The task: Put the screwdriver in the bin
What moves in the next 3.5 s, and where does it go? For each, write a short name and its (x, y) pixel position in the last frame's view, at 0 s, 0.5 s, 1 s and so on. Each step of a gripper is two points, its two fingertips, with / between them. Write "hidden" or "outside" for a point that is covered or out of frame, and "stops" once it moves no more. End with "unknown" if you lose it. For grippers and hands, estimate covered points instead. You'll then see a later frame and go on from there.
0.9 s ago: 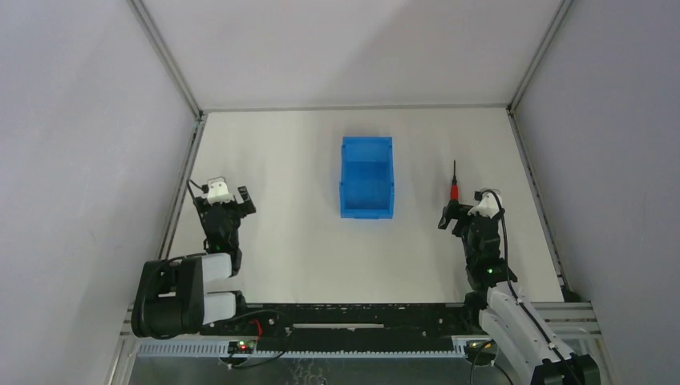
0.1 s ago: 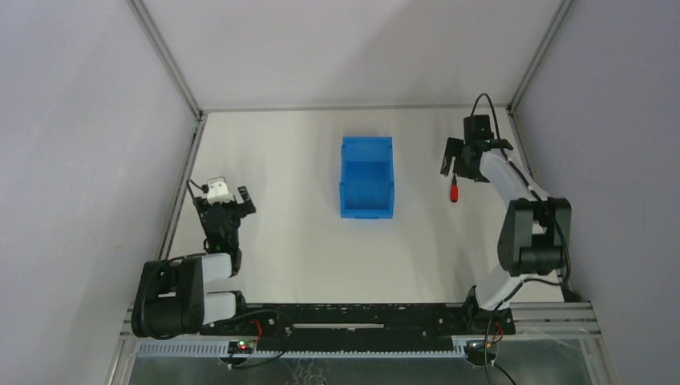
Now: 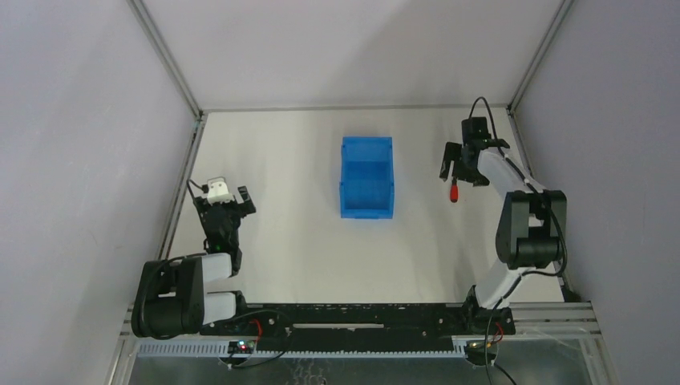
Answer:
red-handled screwdriver: (454, 184) (454, 184) (462, 166) (407, 148) (374, 158) (369, 183) (366, 186) (364, 188)
right gripper: (443, 179)/(478, 185) (448, 190)/(459, 191) (457, 176)/(466, 177) (404, 162)/(415, 162) (373, 171)/(384, 170) (370, 188)/(383, 187) (375, 169)/(405, 171) (391, 156)/(428, 163)

